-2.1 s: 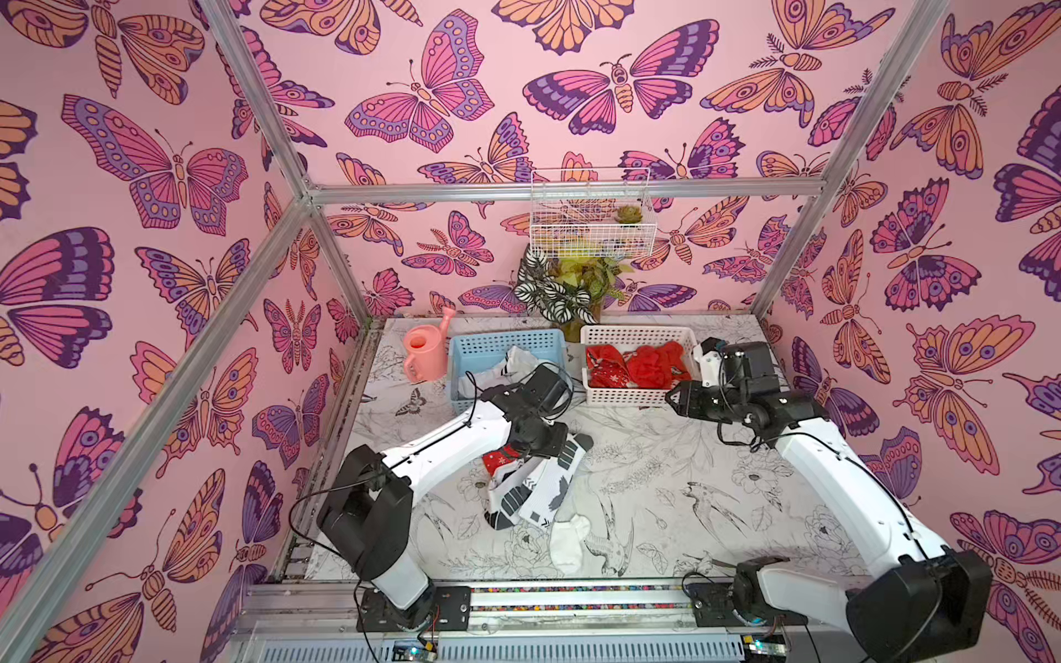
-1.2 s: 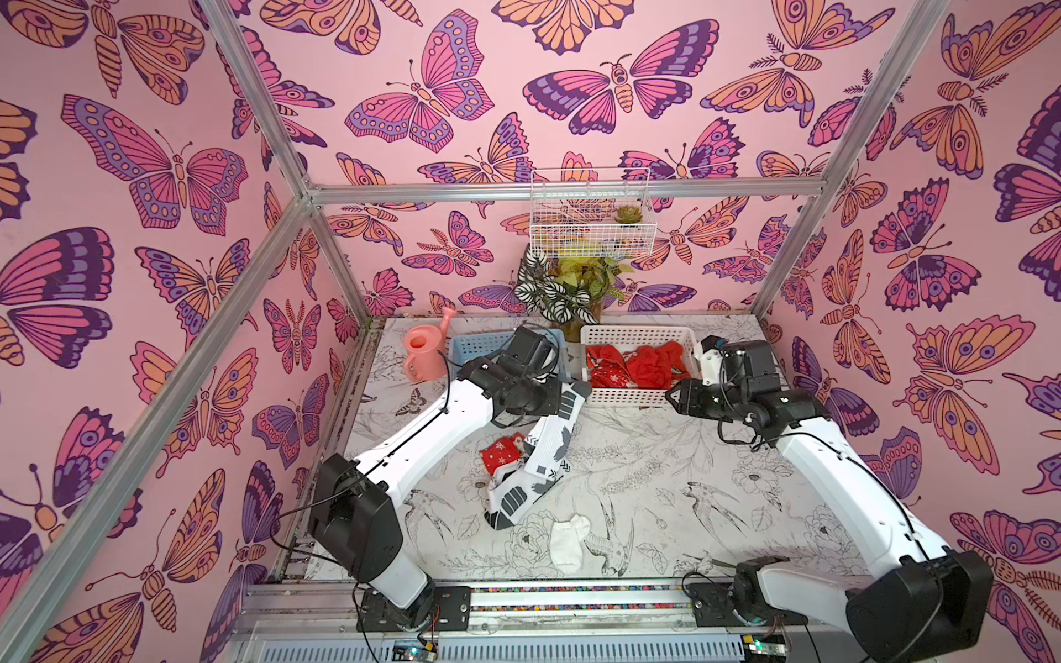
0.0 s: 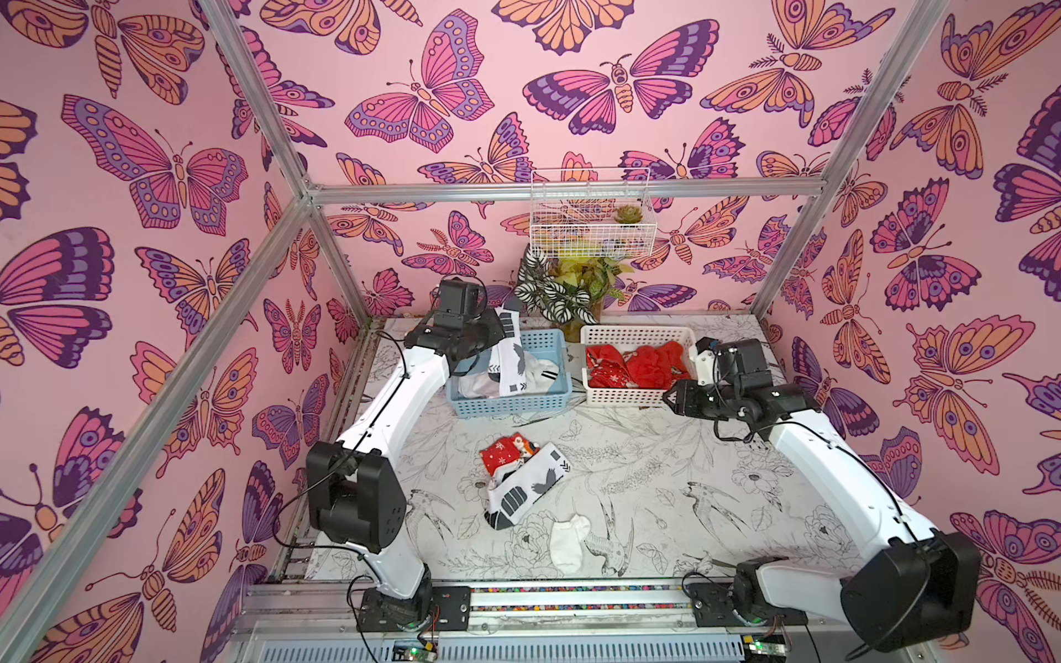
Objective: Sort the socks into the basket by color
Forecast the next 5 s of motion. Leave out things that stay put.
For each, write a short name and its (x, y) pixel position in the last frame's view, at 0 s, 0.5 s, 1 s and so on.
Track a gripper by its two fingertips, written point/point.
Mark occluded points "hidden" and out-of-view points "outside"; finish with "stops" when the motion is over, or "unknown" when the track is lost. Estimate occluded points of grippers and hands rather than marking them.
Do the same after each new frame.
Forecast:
white sock with grey patches: (509, 353) (517, 355) (522, 362) stops
left gripper: (502, 322)/(502, 331) (511, 328)/(509, 338) (515, 337)/(512, 347) (519, 348)/(514, 358) (522, 351)/(515, 364) (524, 348)/(514, 366) (517, 343)/(507, 361) (526, 368)/(512, 382) (538, 407)/(520, 416) (557, 467)/(535, 474) (579, 518)/(556, 520)

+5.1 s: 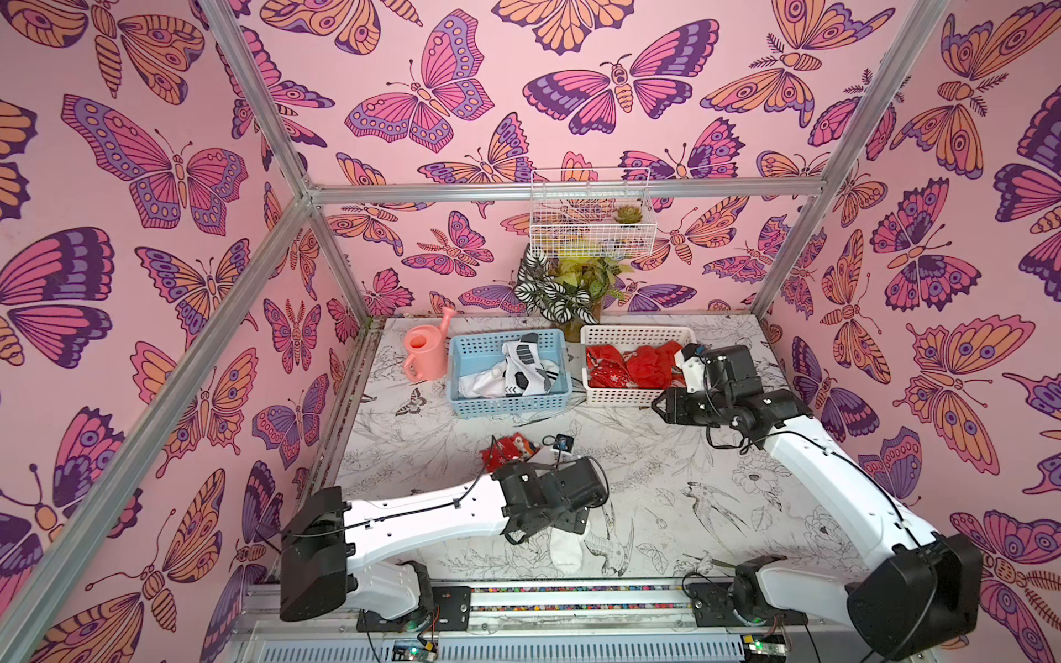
small plain white sock: (569, 542) (569, 542) (569, 544) (569, 547) (569, 537) (569, 526) (544, 471) (506, 404) (487, 379) (481, 378) (477, 381)
left gripper: (584, 529)/(560, 529) (603, 562)/(577, 554) (598, 567)/(569, 555) (585, 567)/(570, 560) (582, 550)/(570, 546) (580, 534)/(569, 531) (552, 473)/(542, 473) (514, 400)/(505, 401) (494, 370)/(487, 371) (485, 367)/(479, 369) (479, 373)/(472, 375)

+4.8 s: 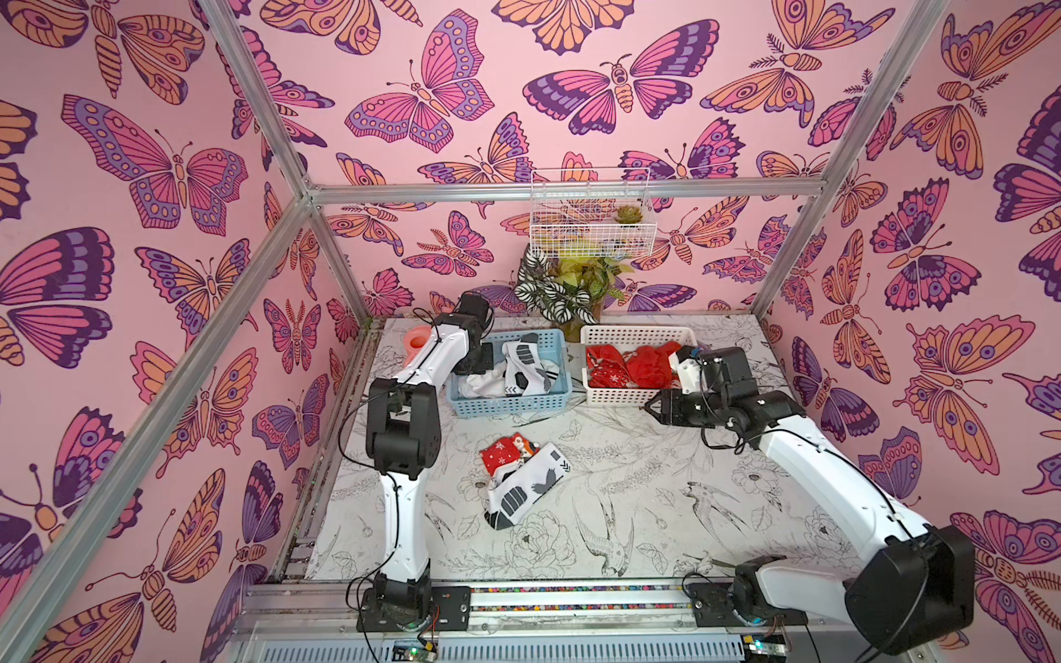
white sock with grey striped sole: (527, 486) (527, 486) (527, 486) (527, 486) (527, 486) (527, 486) (527, 486) (530, 484) (533, 483) (540, 478) (554, 472)
left gripper: (482, 371)/(476, 373) (476, 374)/(469, 376) (479, 372)/(466, 376) (489, 368)/(467, 371) (497, 373)/(476, 376) (512, 439)/(491, 444) (521, 492)/(501, 501) (524, 501)/(506, 513) (527, 499)/(510, 514) (531, 495)/(521, 506) (544, 487)/(537, 495)

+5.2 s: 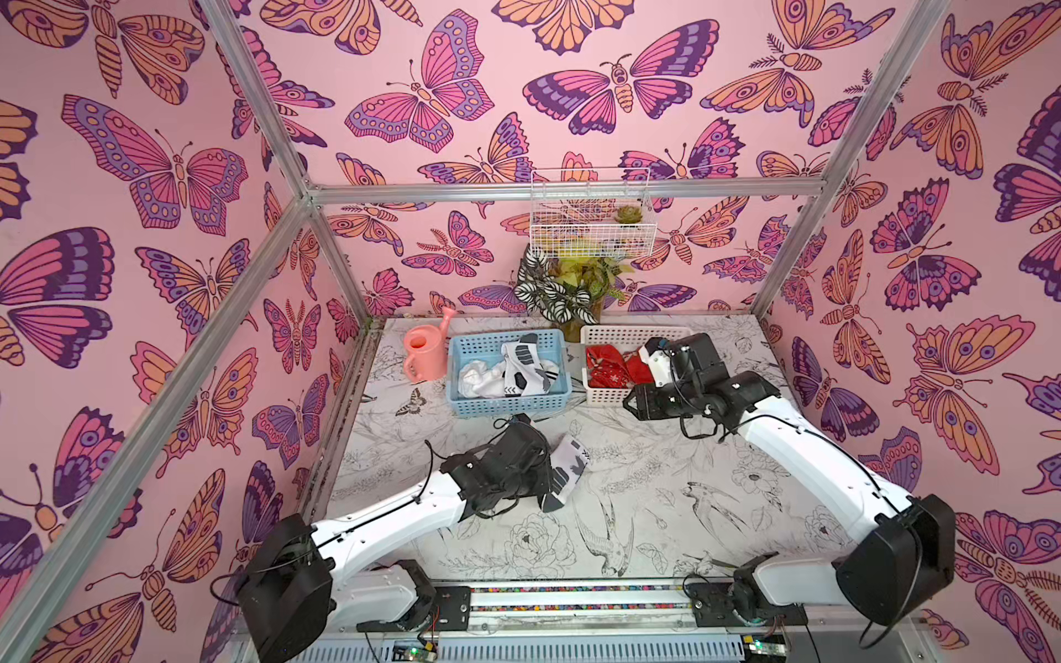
white sock with grey striped sole: (560, 469) (567, 452) (574, 436) (575, 405) (558, 370) (544, 361) (538, 362) (533, 363) (527, 363) stops
left gripper: (550, 482)/(545, 491) (561, 463)/(556, 471) (571, 443)/(567, 451) (569, 410)/(566, 419) (548, 370)/(545, 379) (537, 354)/(534, 364) (532, 352)/(529, 362) (526, 350)/(522, 360) (518, 350)/(515, 360) (507, 355)/(504, 365) (499, 355)/(494, 371)

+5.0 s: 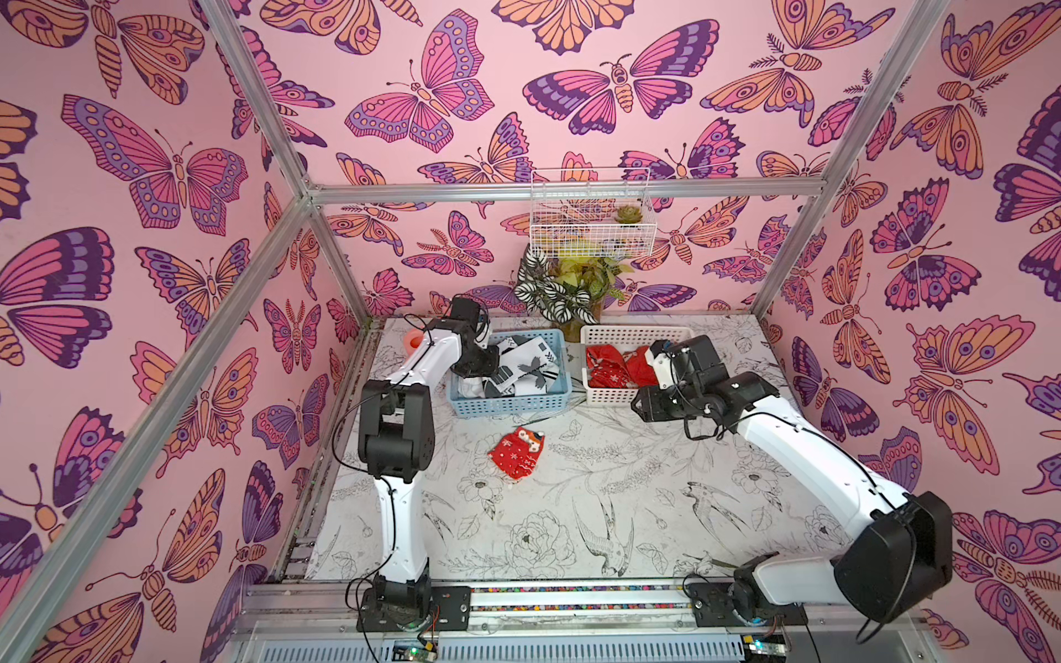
red patterned sock: (517, 452) (517, 452) (517, 452) (517, 452) (517, 452) (517, 452) (516, 454) (514, 455) (512, 456) (523, 438) (546, 420)
left gripper: (499, 355)/(494, 371) (494, 350)/(490, 367) (489, 352)/(485, 371) (484, 357)/(481, 378) (482, 370)/(481, 391) stops
right gripper: (630, 403)/(640, 419) (625, 405)/(635, 422) (600, 421)/(611, 439) (554, 449)/(566, 465) (530, 442)/(540, 459) (519, 438)/(529, 457) (516, 440)/(525, 457) (517, 444)/(523, 455) (518, 445)/(523, 453) (529, 430)/(534, 439) (551, 405)/(555, 413)

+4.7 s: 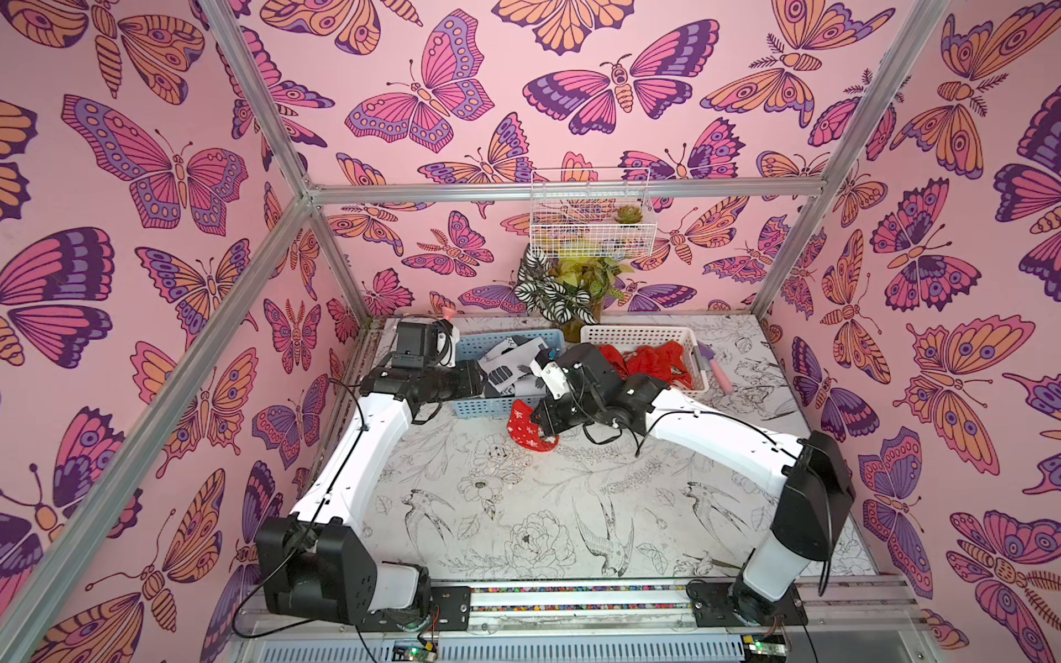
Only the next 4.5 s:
red patterned sock: (530, 426) (557, 416) (617, 360) (673, 327) (681, 335) (665, 343) (650, 350) (646, 355) (646, 360) (645, 365)
right gripper: (535, 421)/(540, 429) (562, 394)/(565, 403) (627, 338)/(628, 346) (683, 302)/(683, 310) (686, 303)/(686, 312) (670, 322)/(670, 330) (652, 331)/(652, 340) (649, 340)/(649, 350) (651, 349)/(651, 361) (653, 358)/(653, 372)

